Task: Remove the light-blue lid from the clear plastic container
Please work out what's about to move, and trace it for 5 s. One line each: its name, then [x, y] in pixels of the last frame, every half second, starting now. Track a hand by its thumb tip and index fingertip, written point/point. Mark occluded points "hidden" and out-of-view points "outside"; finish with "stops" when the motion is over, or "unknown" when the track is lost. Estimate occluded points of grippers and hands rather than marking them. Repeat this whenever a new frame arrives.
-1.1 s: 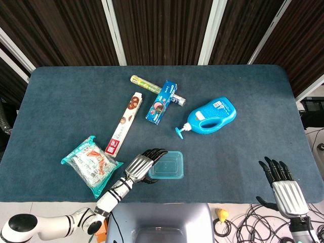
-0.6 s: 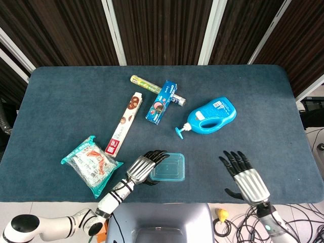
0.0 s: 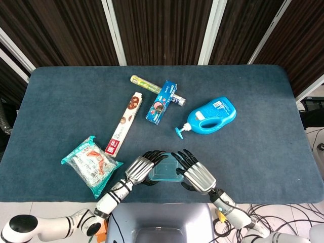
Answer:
light-blue lid: [166, 167] [165, 168] [165, 168] [166, 166] [166, 166] [167, 167] [168, 170] [168, 170] [168, 169] [174, 166] [194, 159]
clear plastic container: [166, 167] [165, 168] [165, 168] [166, 167] [166, 167] [167, 168] [168, 171] [167, 170] [166, 169] [161, 169] [158, 170]
left robot hand: [158, 182]/[168, 156] [157, 182]/[167, 157] [157, 183]/[167, 157] [157, 182]/[167, 157] [157, 182]/[167, 158] [155, 183]/[168, 160] [156, 185]/[169, 162] [154, 184]/[167, 158] [151, 180]/[163, 150] [142, 170]/[151, 142] [132, 162]/[140, 135]
right robot hand: [182, 183]/[177, 170] [179, 183]/[174, 169] [178, 183]/[174, 168] [178, 181]/[174, 166] [178, 179]/[174, 164] [177, 176]/[174, 161] [177, 180]/[171, 164] [177, 183]/[169, 167] [177, 184]/[169, 170] [181, 178]/[177, 165] [199, 165]/[197, 154]

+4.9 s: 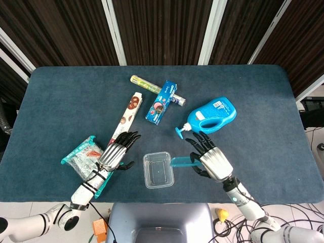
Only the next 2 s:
light-blue lid: [188, 161] [218, 151] [216, 163] [215, 165] [215, 166]
left robot hand: [133, 162]/[141, 136] [128, 161]/[135, 135] [125, 164]/[133, 137] [104, 174]/[112, 147] [83, 188]/[90, 159]
right robot hand: [193, 167]/[191, 155] [223, 158]/[221, 146] [216, 176]/[205, 148] [231, 194]/[221, 163] [252, 196]/[251, 161]

